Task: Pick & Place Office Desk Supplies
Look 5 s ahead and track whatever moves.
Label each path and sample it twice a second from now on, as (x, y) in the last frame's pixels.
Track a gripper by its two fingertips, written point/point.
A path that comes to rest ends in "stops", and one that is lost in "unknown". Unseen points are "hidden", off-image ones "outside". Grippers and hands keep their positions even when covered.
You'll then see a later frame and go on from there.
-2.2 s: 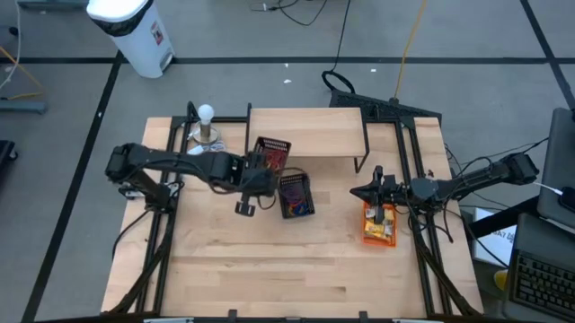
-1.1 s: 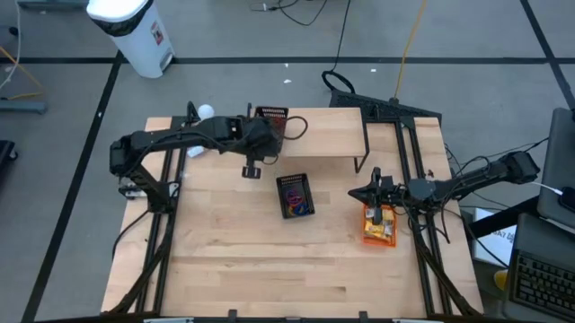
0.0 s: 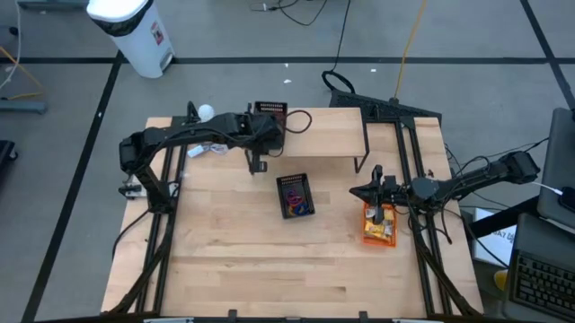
robot's left gripper: (267, 149)/(267, 149) (269, 146)/(269, 146) (271, 151)/(271, 151) (271, 152)/(271, 156) (270, 147)/(270, 159) (266, 137)/(265, 157) (227, 137)/(227, 148) (228, 169)/(228, 169) (222, 179)/(222, 179) (228, 189)/(228, 190) (229, 190)/(229, 191)
robot's right gripper: (350, 190)/(350, 190) (350, 190)/(350, 190) (350, 190)/(350, 190) (350, 190)/(350, 190) (350, 190)/(350, 190) (350, 190)/(350, 190) (350, 190)/(350, 190) (350, 191)/(350, 191) (350, 190)/(350, 190) (350, 190)/(350, 190) (336, 184)/(336, 184)

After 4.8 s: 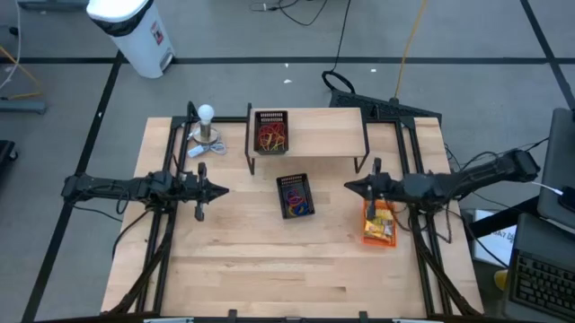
black basket of colorful hair ties: (296, 196) (296, 196) (296, 196) (296, 196) (296, 195) (297, 195) (303, 198) (315, 202) (320, 188) (315, 152) (311, 131)
robot's right gripper: (345, 184)/(345, 184) (322, 196)/(322, 193) (301, 215)/(299, 202) (300, 223)/(297, 212) (299, 220)/(298, 212) (302, 211)/(302, 211) (309, 223)/(309, 223) (322, 232)/(322, 232) (324, 211)/(324, 211) (320, 175)/(320, 175) (315, 153)/(315, 153)

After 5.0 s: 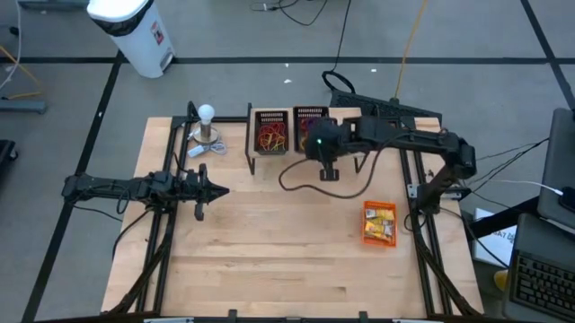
robot's right gripper: (315, 153)/(315, 153) (312, 147)/(312, 147) (310, 149)/(310, 149) (312, 153)/(312, 153) (310, 155)/(310, 155) (307, 158)/(308, 149) (322, 143)/(325, 128) (362, 138)/(362, 137) (366, 171)/(366, 171) (364, 189)/(364, 189) (357, 209)/(357, 209)

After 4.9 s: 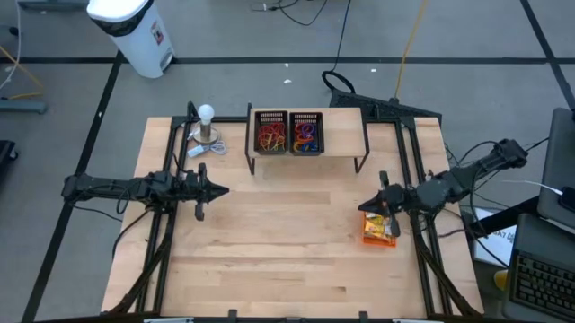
orange basket of yellow packets: (379, 223) (379, 223) (379, 223) (379, 223) (381, 222) (375, 220) (365, 218) (354, 211) (345, 182) (340, 146) (342, 124)
robot's right gripper: (358, 207)/(358, 207) (365, 224)/(365, 221) (371, 247)/(373, 235) (375, 250)/(378, 240) (376, 246)/(377, 243) (377, 245)/(377, 245) (369, 245)/(369, 244) (360, 232)/(360, 232) (344, 208)/(344, 208) (340, 171)/(340, 171) (344, 145)/(344, 145)

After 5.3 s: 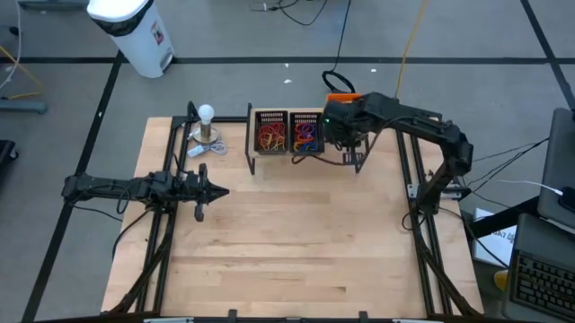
orange basket of yellow packets: (342, 118) (341, 119) (340, 120) (340, 128) stops
robot's left gripper: (229, 192)/(229, 193) (229, 192)/(229, 193) (229, 192)/(229, 193) (229, 191)/(229, 192) (229, 190)/(229, 191) (229, 190)/(229, 191) (229, 190)/(229, 191) (229, 189)/(228, 190) (206, 154)/(206, 155) (219, 166)/(219, 166) (220, 173)/(220, 173)
robot's right gripper: (347, 140)/(347, 140) (347, 140)/(347, 140) (343, 140)/(343, 140) (343, 150)/(343, 150) (342, 153)/(342, 153) (341, 156)/(341, 156) (341, 160)/(341, 150) (343, 154)/(344, 141) (373, 142)/(372, 139) (371, 174)/(371, 174) (365, 182)/(365, 182)

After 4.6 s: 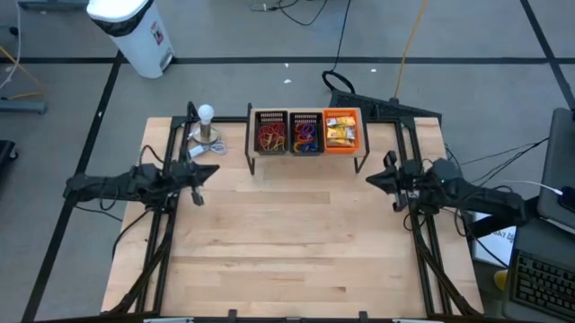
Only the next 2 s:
robot's left gripper: (219, 166)/(219, 166) (223, 175)/(223, 175) (227, 179)/(227, 179) (227, 183)/(227, 183) (228, 184)/(228, 185)
robot's right gripper: (368, 177)/(368, 177) (362, 181)/(362, 181) stops

